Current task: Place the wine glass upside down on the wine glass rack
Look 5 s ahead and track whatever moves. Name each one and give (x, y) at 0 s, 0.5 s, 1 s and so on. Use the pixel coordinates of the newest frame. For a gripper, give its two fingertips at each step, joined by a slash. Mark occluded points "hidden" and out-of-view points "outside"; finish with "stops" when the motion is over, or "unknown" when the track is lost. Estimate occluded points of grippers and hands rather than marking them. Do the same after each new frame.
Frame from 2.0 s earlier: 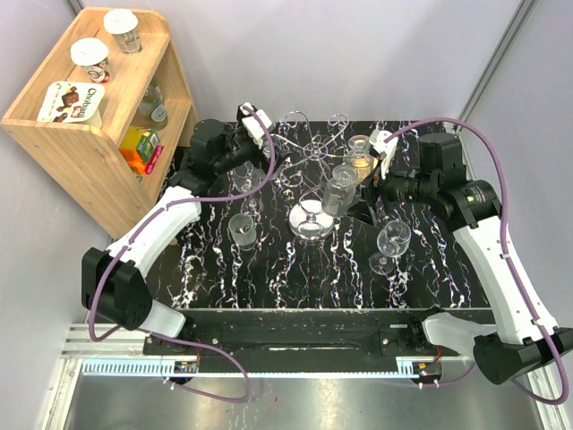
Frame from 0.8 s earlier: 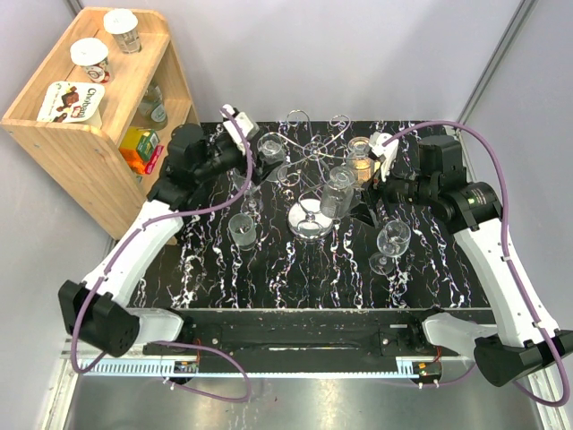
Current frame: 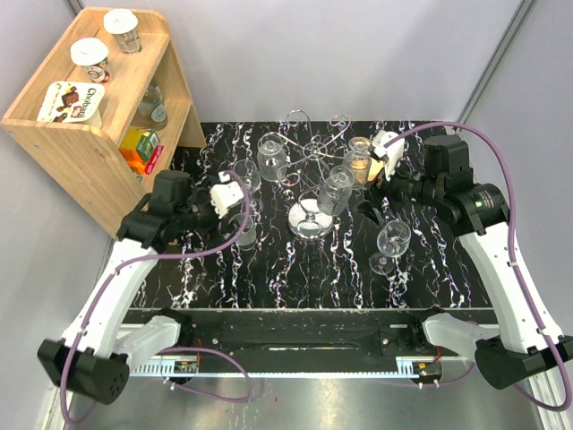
short ribbed glass goblet: (243, 231) (243, 231) (243, 231) (241, 225) (235, 201) (279, 155) (293, 139) (295, 135) (298, 136) stops
robot's left gripper: (221, 206)/(236, 234) (237, 224)/(239, 250) (243, 232)/(244, 249) (242, 248)/(242, 250) (238, 216)/(239, 219) (276, 160)/(276, 163) (287, 141)/(287, 144) (290, 143)/(289, 146) stops
robot's right gripper: (355, 207)/(372, 183) (355, 207)/(372, 184) (355, 208)/(372, 185) (356, 210)/(372, 187) (344, 203)/(357, 174) (322, 167)/(326, 139) (319, 156)/(320, 130) (318, 157)/(318, 133) (318, 154)/(318, 137) stops

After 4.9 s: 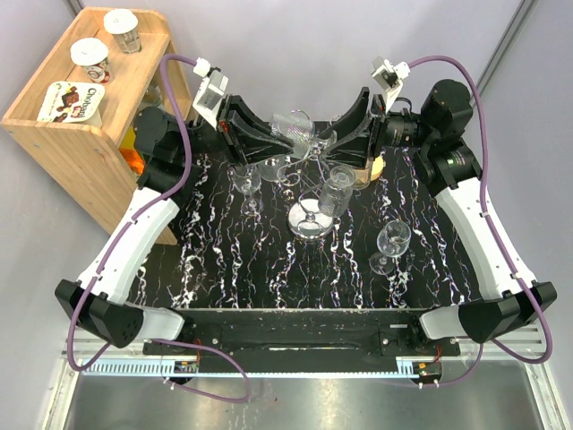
short ribbed glass goblet: (299, 135) (303, 134) (308, 141) (309, 144) (313, 149) (316, 154) (318, 156) stops
robot's left gripper: (294, 143)/(293, 146) (298, 144)/(298, 147) (302, 154)/(302, 158) (301, 151)/(302, 168) (296, 149)/(301, 173) (289, 137)/(301, 169) (307, 141)/(319, 177) (309, 144)/(324, 178) (312, 146)/(328, 176) stops
robot's right gripper: (319, 154)/(318, 138) (319, 154)/(320, 138) (324, 147)/(329, 135) (325, 145)/(331, 133) (328, 143)/(335, 130) (326, 141)/(334, 128) (322, 141)/(331, 127) (322, 141)/(331, 126) (320, 140)/(329, 125) (321, 140)/(330, 125) (320, 144)/(335, 115)

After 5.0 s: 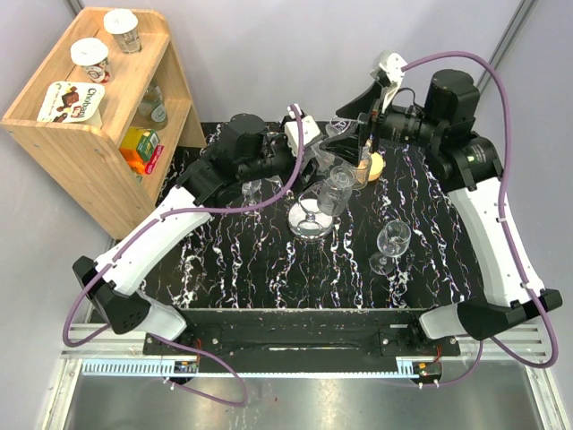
short ribbed glass goblet: (321, 153) (305, 172) (296, 202) (295, 218) (299, 198) (298, 182) (290, 175) (282, 185) (288, 189) stops
robot's left gripper: (312, 150)/(326, 175) (301, 150)/(313, 175) (300, 214)/(299, 241) (302, 219)/(302, 245) (305, 196)/(309, 220) (301, 180)/(309, 201) (296, 173)/(304, 194) (288, 183)/(297, 204) (296, 189)/(304, 211) (296, 187)/(305, 210) (290, 191)/(301, 221)
robot's right gripper: (320, 143)/(335, 113) (330, 128)/(352, 96) (336, 127)/(359, 100) (341, 131)/(364, 105) (340, 134)/(363, 108) (339, 137)/(360, 111) (340, 142)/(361, 115) (340, 143)/(360, 117) (340, 145)/(360, 119) (336, 149)/(357, 124) (335, 143)/(357, 121)

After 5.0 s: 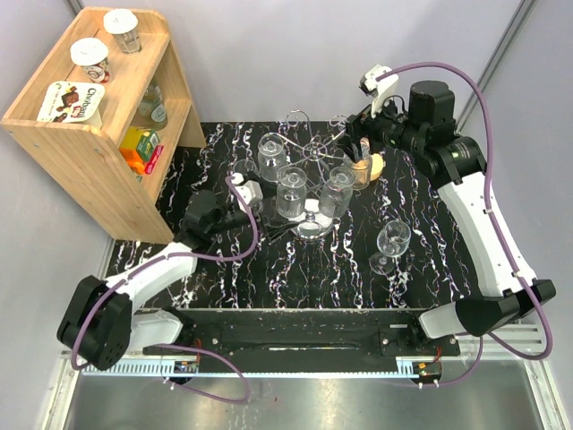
tall clear wine glass: (248, 185) (248, 185) (248, 185) (248, 185) (248, 185) (248, 185) (248, 185) (248, 185) (248, 185) (241, 172) (222, 131)
robot's left gripper: (288, 191)/(299, 222) (250, 167)/(264, 199) (236, 132)/(256, 162) (228, 128)/(252, 153) (223, 126)/(250, 150) (216, 151)/(236, 179) (238, 157)/(237, 189) (248, 171)/(244, 196) (244, 187)/(242, 197) (226, 203)/(226, 206) (189, 169)/(191, 172)
robot's right gripper: (336, 141)/(358, 121) (345, 128)/(361, 117) (341, 128)/(360, 116) (313, 137)/(331, 125) (298, 143)/(316, 131) (312, 142)/(332, 125) (317, 151)/(337, 132) (324, 149)/(346, 129) (331, 149)/(354, 129) (331, 150)/(355, 130) (314, 156)/(335, 129)

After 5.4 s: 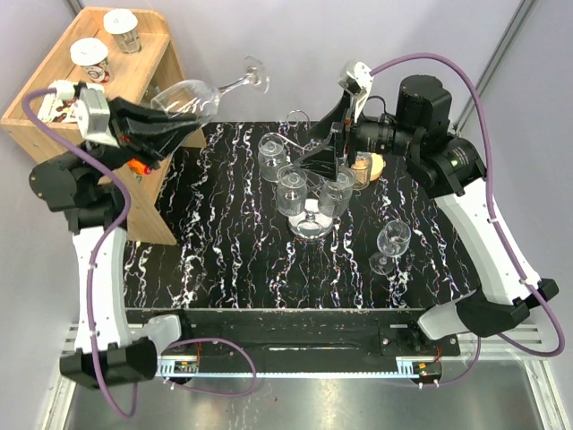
tall clear wine glass: (204, 95) (227, 96) (250, 97) (273, 98) (289, 92) (304, 83) (314, 78) (319, 85) (328, 97) (333, 111) (332, 111)
robot's left gripper: (197, 115)/(199, 119) (229, 106)/(229, 110) (248, 123)/(248, 126) (265, 129)/(265, 132) (283, 133)/(283, 136) (301, 125)/(301, 129) (312, 121)/(313, 125) (317, 129)/(317, 133) (320, 139)/(319, 142) (317, 151)/(316, 154) (317, 153)/(316, 156)
robot's right gripper: (295, 161)/(306, 134) (276, 137)/(282, 116) (275, 121)/(281, 107) (283, 113)/(288, 101) (293, 95)/(292, 86) (303, 79)/(302, 70) (312, 70)/(310, 63) (321, 78)/(318, 70) (335, 91)/(330, 81) (347, 105)/(339, 92) (361, 96)/(356, 89)

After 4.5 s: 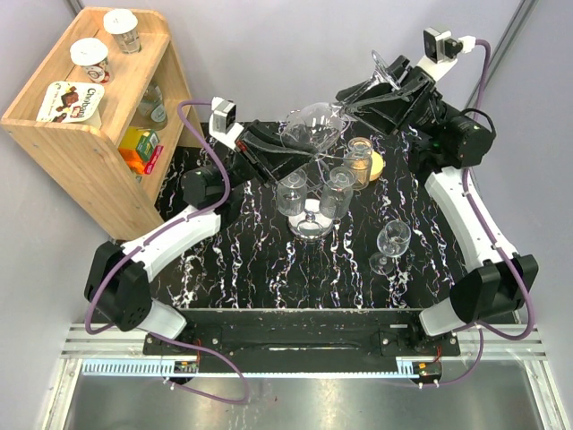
tall clear wine glass: (333, 111) (332, 111) (343, 107) (354, 101) (357, 102) (362, 110) (365, 118) (363, 119) (361, 124) (350, 131) (339, 139)
robot's left gripper: (317, 151)/(316, 155) (318, 153)/(316, 156) (326, 149)/(325, 153) (337, 147)/(336, 151) (341, 149)/(341, 153) (349, 164)/(348, 176) (347, 190)/(346, 201) (337, 162)/(335, 177) (318, 134)/(314, 168) (334, 116)/(332, 146) (347, 126)/(344, 154)
robot's right gripper: (348, 105)/(340, 92) (361, 97)/(356, 89) (369, 92)/(362, 82) (374, 85)/(369, 76) (372, 80)/(372, 79) (370, 77)/(370, 77) (374, 83)/(374, 83) (366, 81)/(366, 81) (361, 89)/(361, 89) (346, 103)/(346, 103) (327, 113)/(327, 113)

